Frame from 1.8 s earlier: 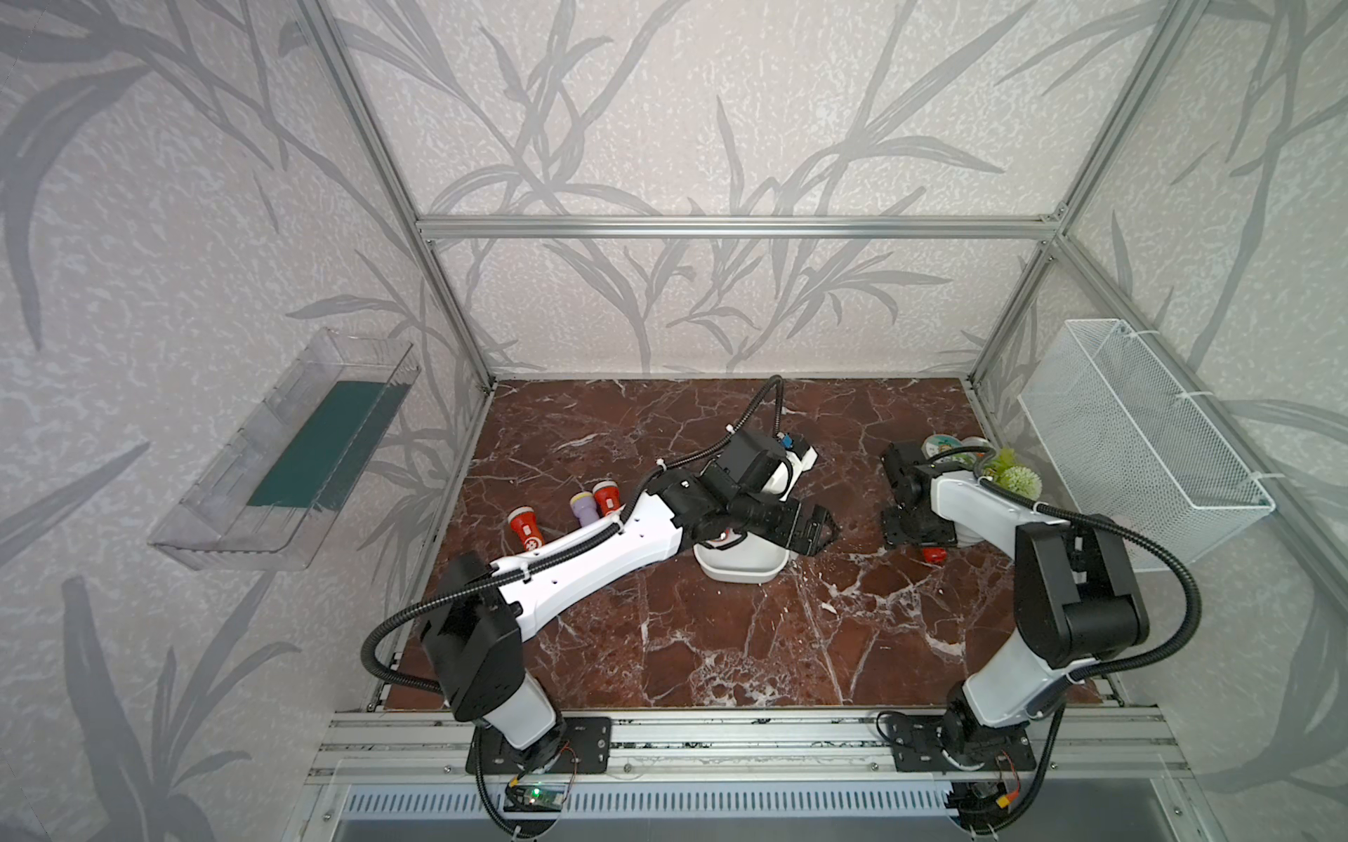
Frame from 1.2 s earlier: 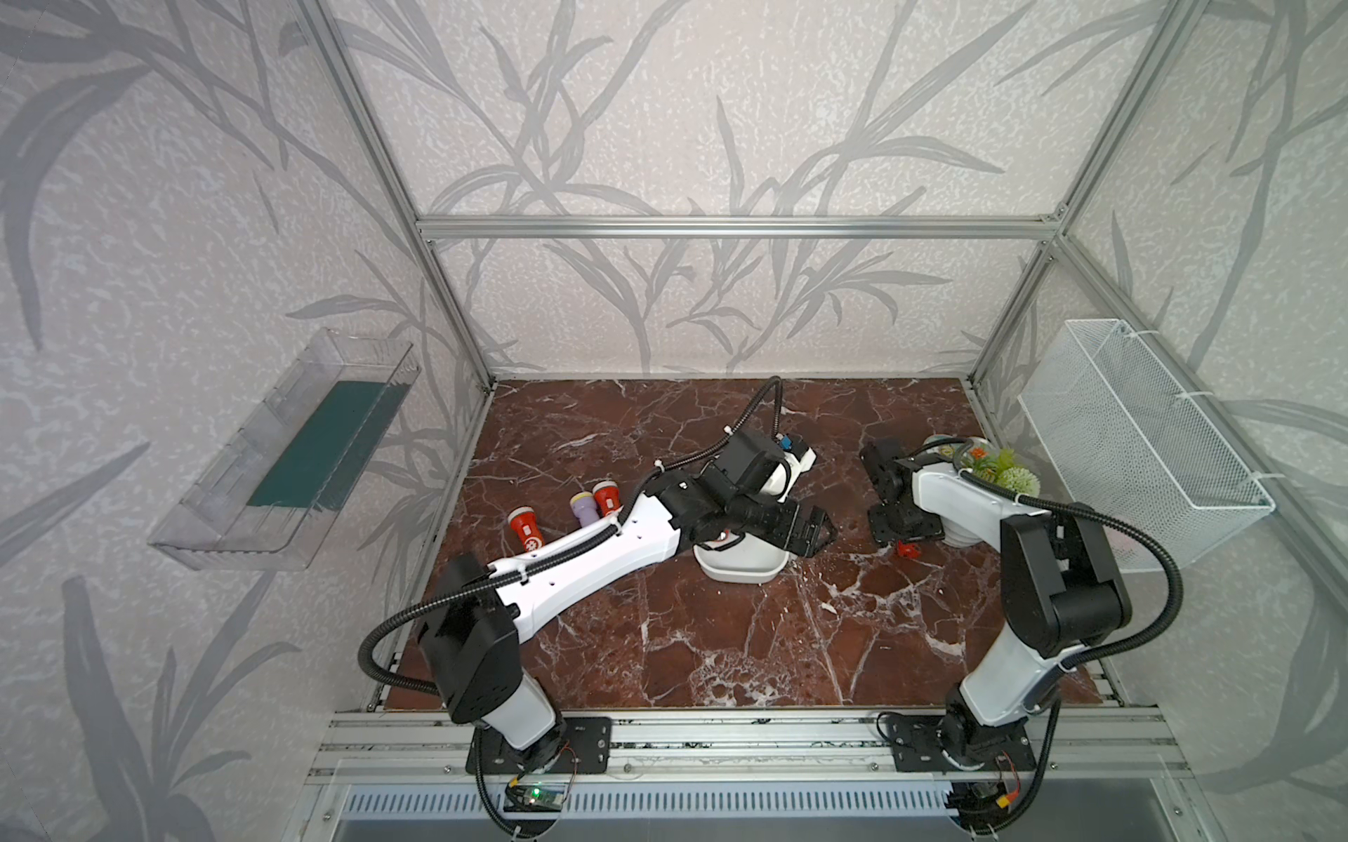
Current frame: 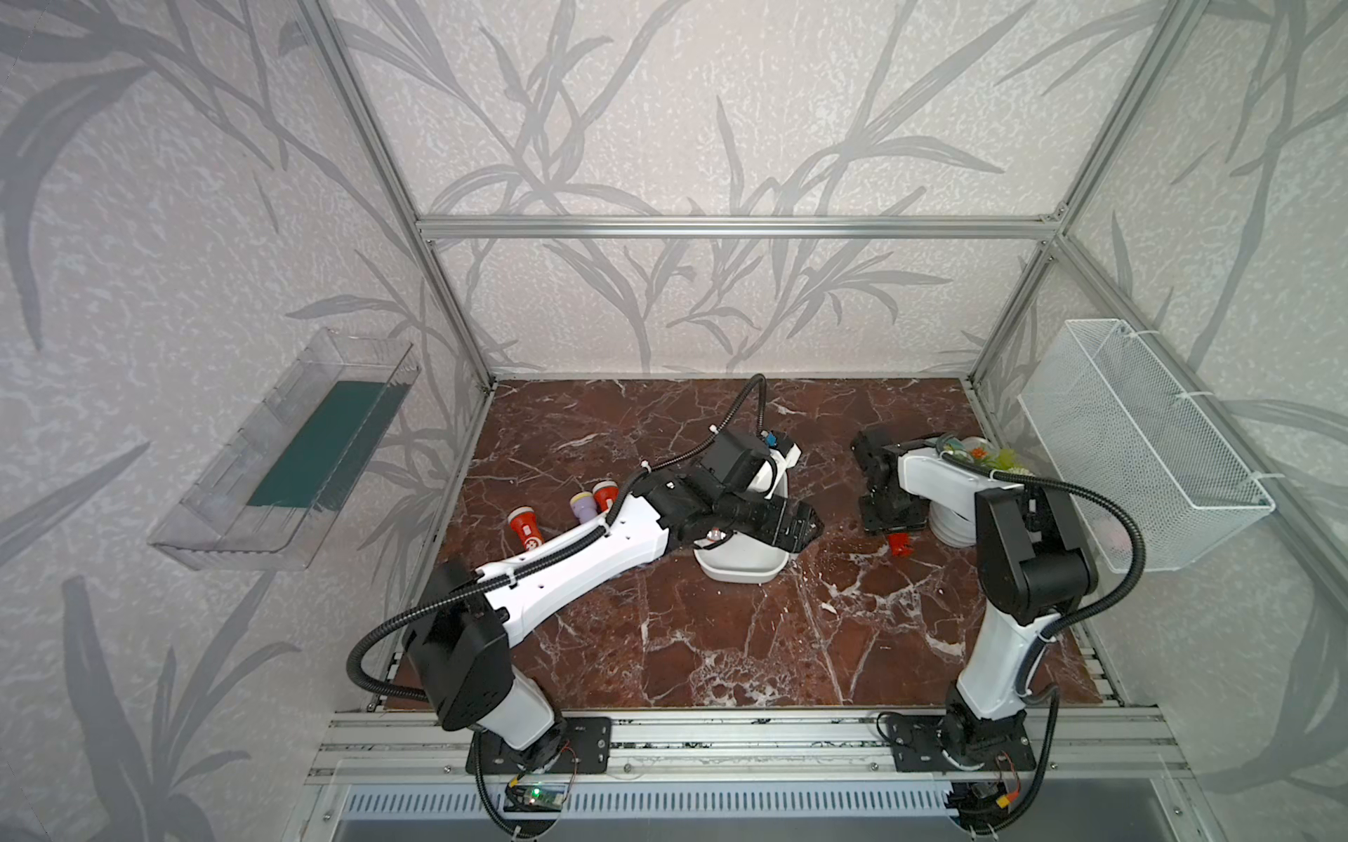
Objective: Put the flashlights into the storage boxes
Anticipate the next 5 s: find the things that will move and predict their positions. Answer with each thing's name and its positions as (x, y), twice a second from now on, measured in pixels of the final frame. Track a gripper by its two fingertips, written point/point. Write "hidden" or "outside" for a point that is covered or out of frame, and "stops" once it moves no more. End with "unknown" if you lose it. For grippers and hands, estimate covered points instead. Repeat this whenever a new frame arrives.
all-red flashlight: (893, 520) (888, 518) (883, 518) (873, 519) (833, 493) (793, 480) (764, 495) (752, 504) stops
robot's left gripper: (775, 512)/(822, 530) (773, 512)/(820, 531) (769, 512)/(816, 531) (752, 511)/(801, 530) (731, 514)/(781, 534) (694, 525)/(746, 546) (667, 534)/(720, 554) (653, 537)/(708, 557) (652, 538)/(707, 558) (635, 539)/(693, 558) (569, 541)/(632, 544)
robot's right gripper: (873, 530)/(902, 528) (868, 527)/(891, 525) (865, 526)/(885, 525) (861, 527)/(879, 526) (823, 497)/(840, 495) (781, 482)/(799, 480) (750, 498)/(767, 495) (736, 505)/(753, 502) (733, 501)/(756, 498) (729, 490)/(753, 484) (686, 488)/(710, 480)

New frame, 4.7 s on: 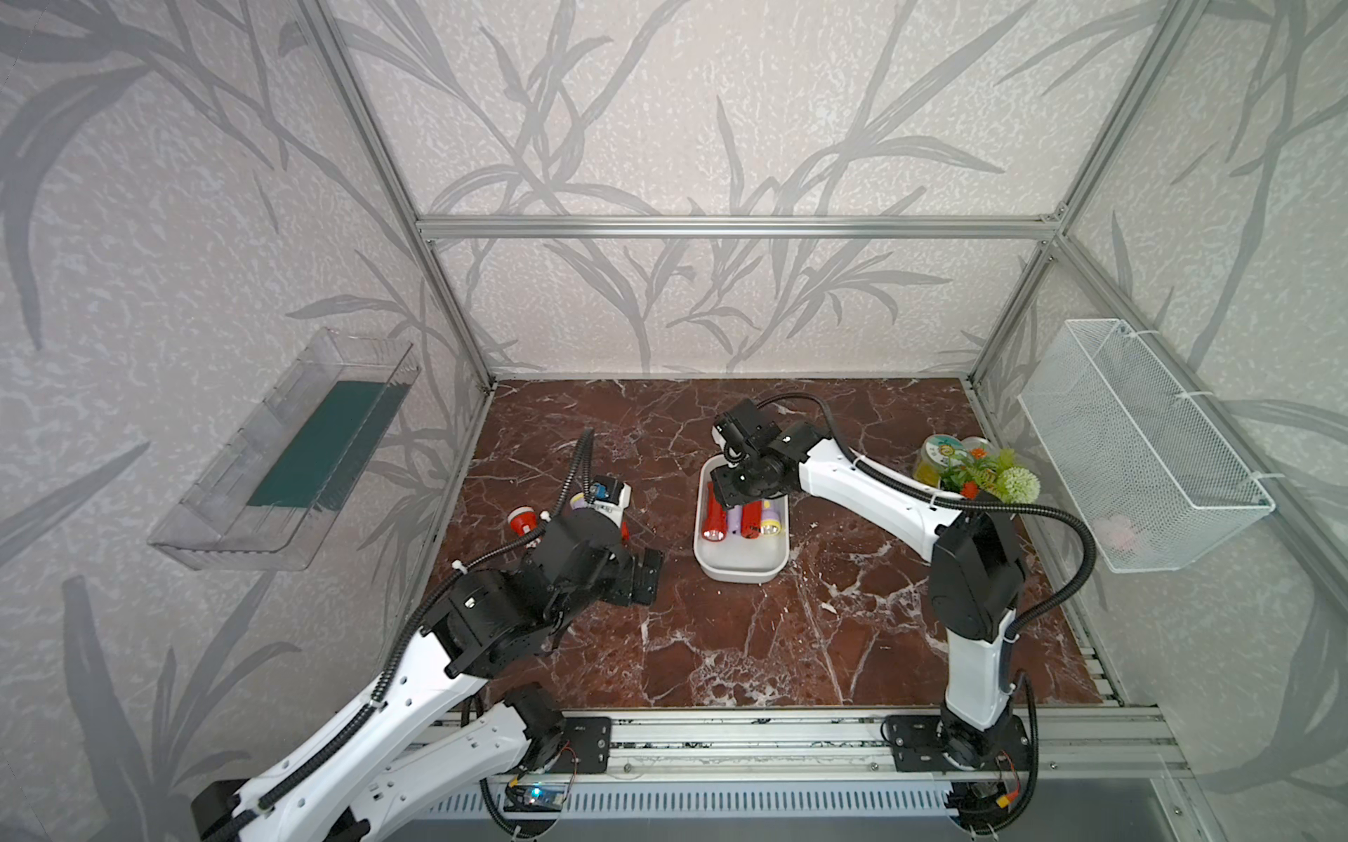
robot's left gripper: (603, 541)/(663, 555) (563, 540)/(624, 537) (557, 535)/(612, 521) (531, 540)/(582, 517) (520, 546)/(569, 526) (514, 548)/(562, 530) (516, 553)/(561, 535) (520, 552)/(559, 536) (522, 553)/(552, 540) (522, 548)/(539, 541) (530, 539)/(547, 532)
robot's right gripper: (712, 492)/(737, 485) (680, 493)/(704, 485) (687, 521)/(730, 501) (712, 528)/(752, 503) (715, 542)/(753, 516) stops

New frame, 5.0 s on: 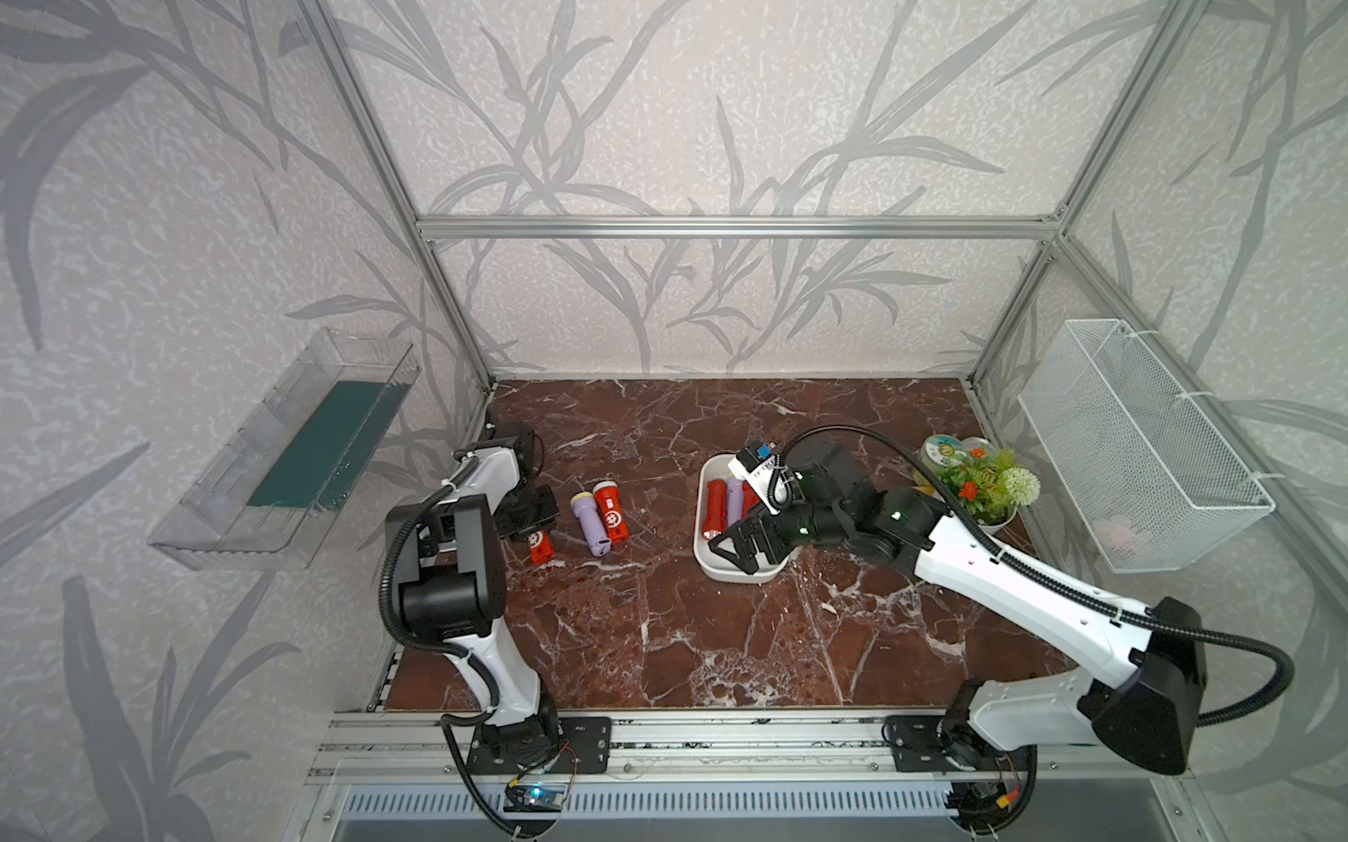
red flashlight with white logo: (535, 533) (571, 501) (624, 500) (678, 498) (731, 497) stops
robot's left gripper: (530, 539)/(547, 532) (567, 504)/(585, 499) (641, 463)/(658, 460) (717, 473)/(734, 475) (728, 496)/(745, 498) (727, 500)/(744, 502) (718, 485)/(746, 488) (640, 486)/(675, 486) (602, 508)/(636, 503) (604, 515)/(636, 509) (601, 522)/(631, 516)
robot's right gripper: (710, 545)/(744, 515) (726, 529)/(762, 503) (763, 512)/(803, 493) (782, 517)/(822, 500) (786, 518)/(826, 501) (786, 518)/(826, 501) (786, 518)/(826, 501) (781, 518)/(820, 502) (766, 528)/(803, 510) stops

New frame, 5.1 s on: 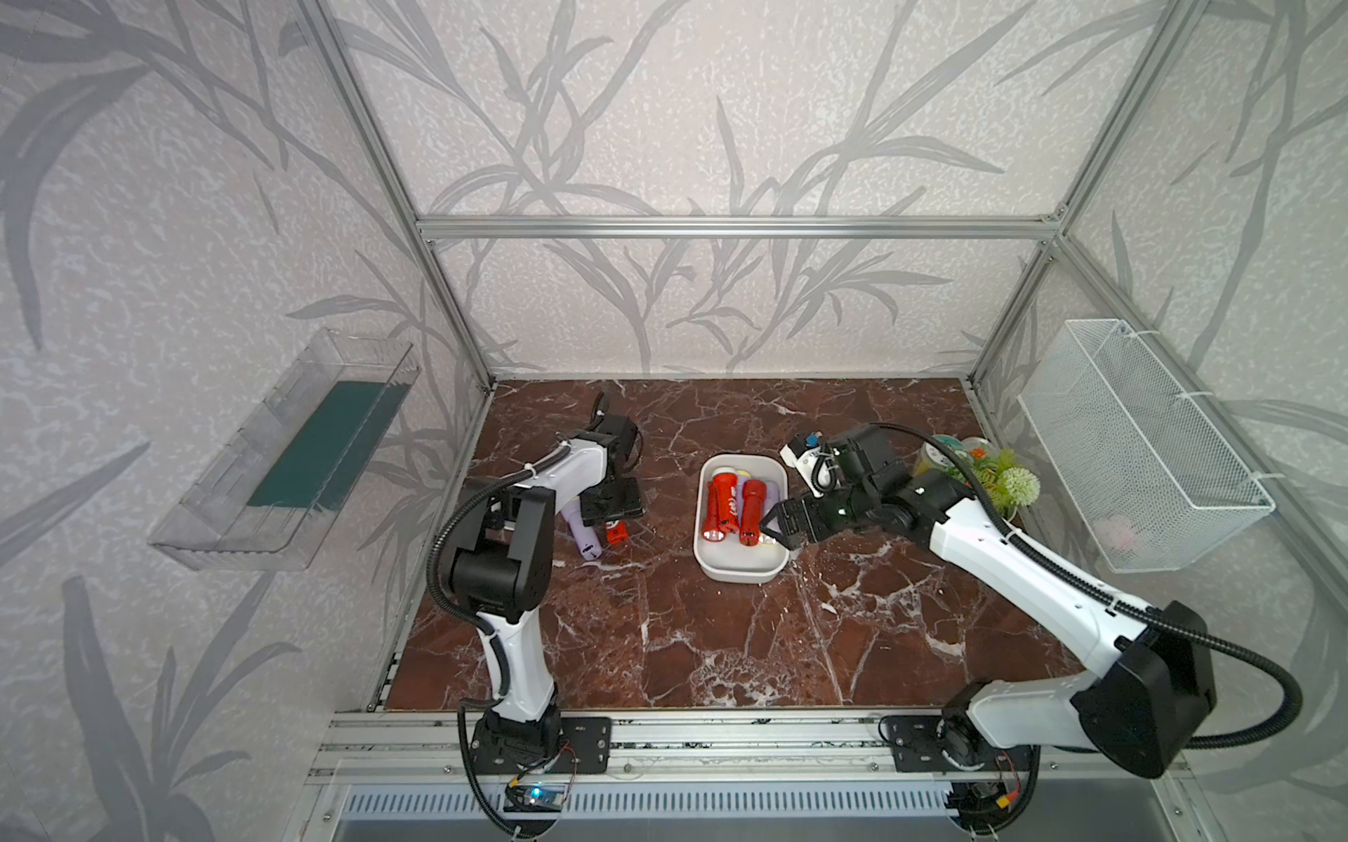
red flashlight with white logo: (613, 514) (617, 507) (629, 500) (677, 482) (740, 480) (767, 501) (769, 501) (772, 522) (770, 538) stops
robot's left gripper: (601, 523)/(632, 517) (609, 514)/(627, 510) (614, 513)/(631, 510) (674, 473)/(692, 473) (743, 483)/(761, 484) (762, 502)/(779, 504) (765, 501)/(783, 503) (762, 501)/(786, 503) (743, 474)/(772, 477) (635, 508)/(666, 506) (596, 519)/(627, 512)
robot's right gripper: (759, 526)/(797, 509) (759, 527)/(797, 510) (760, 527)/(799, 510) (771, 524)/(811, 506) (806, 534)/(849, 518) (811, 537)/(854, 521) (814, 537)/(856, 521) (814, 536)/(857, 521) (809, 538)/(850, 523) (772, 557)/(809, 536) (717, 578)/(753, 549)

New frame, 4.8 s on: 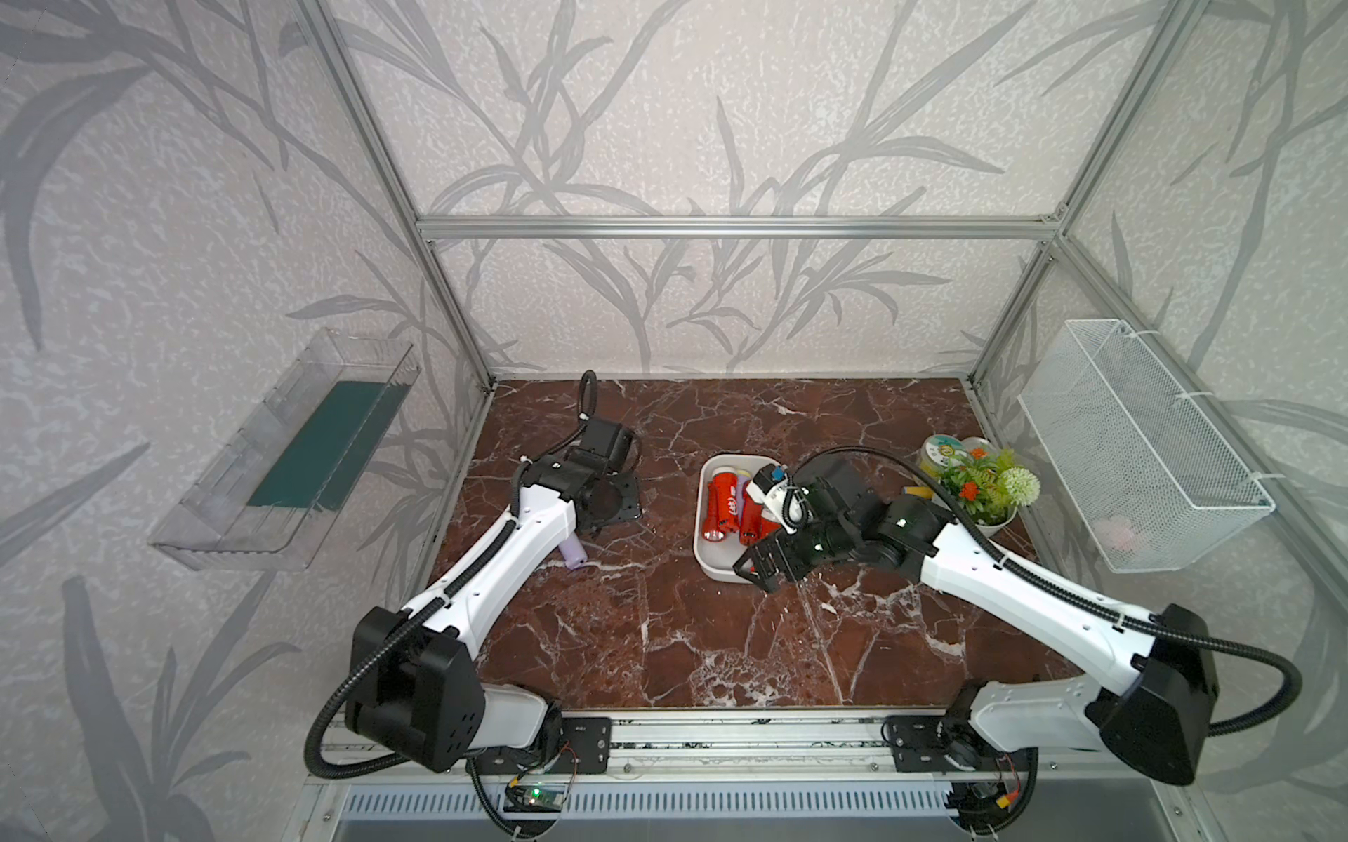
purple flashlight: (567, 535) (567, 535) (567, 535) (567, 535) (567, 535) (566, 534) (563, 533) (584, 522) (641, 482) (709, 472) (745, 490)
robot's left gripper: (602, 511)/(634, 505) (591, 518)/(622, 510) (573, 536)/(604, 525) (557, 542)/(589, 528) (554, 553)/(585, 538) (555, 555)/(583, 540) (560, 548)/(577, 540) (582, 540)/(599, 532) (638, 487)/(656, 483) (707, 478)/(725, 477) (742, 498)/(760, 499)
robot's right gripper: (735, 570)/(771, 543) (703, 579)/(738, 549) (686, 572)/(720, 540) (668, 561)/(702, 529) (666, 561)/(699, 527) (671, 557)/(705, 524) (673, 557)/(707, 524) (686, 559)/(721, 526) (724, 547)/(762, 516) (772, 534)/(813, 510) (787, 541)/(828, 518)

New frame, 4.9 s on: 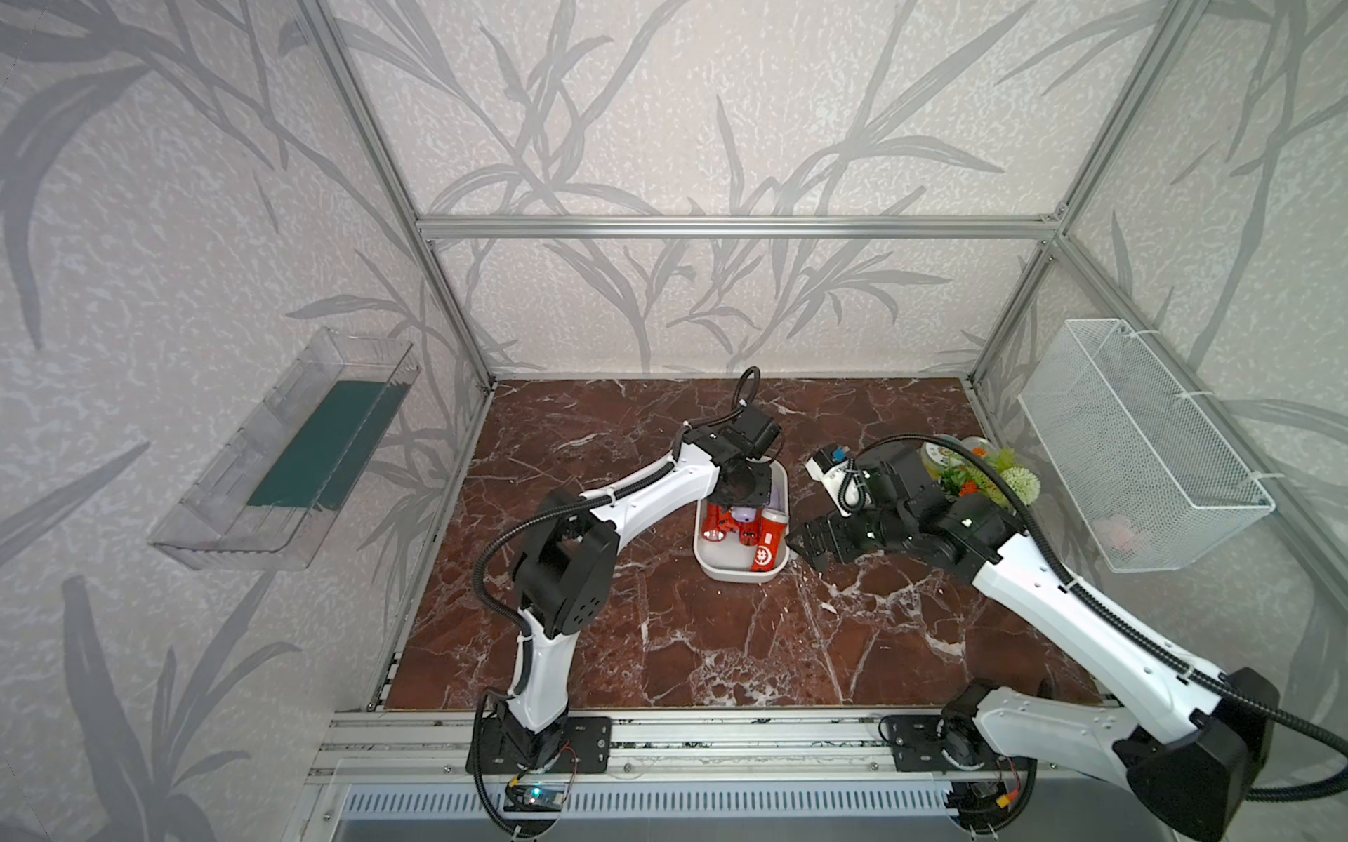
robot's left gripper: (739, 495)/(758, 495) (738, 505)/(757, 505) (715, 498)/(766, 500) (658, 474)/(713, 478) (569, 484)/(624, 476) (553, 485)/(607, 482) (513, 493)/(566, 482) stops
robot's right gripper: (786, 540)/(827, 517) (790, 545)/(831, 523) (791, 545)/(832, 523) (793, 542)/(835, 520) (812, 526)/(860, 508) (824, 524)/(871, 506) (845, 498)/(895, 485) (865, 495)/(916, 487) (852, 498)/(899, 486) stops

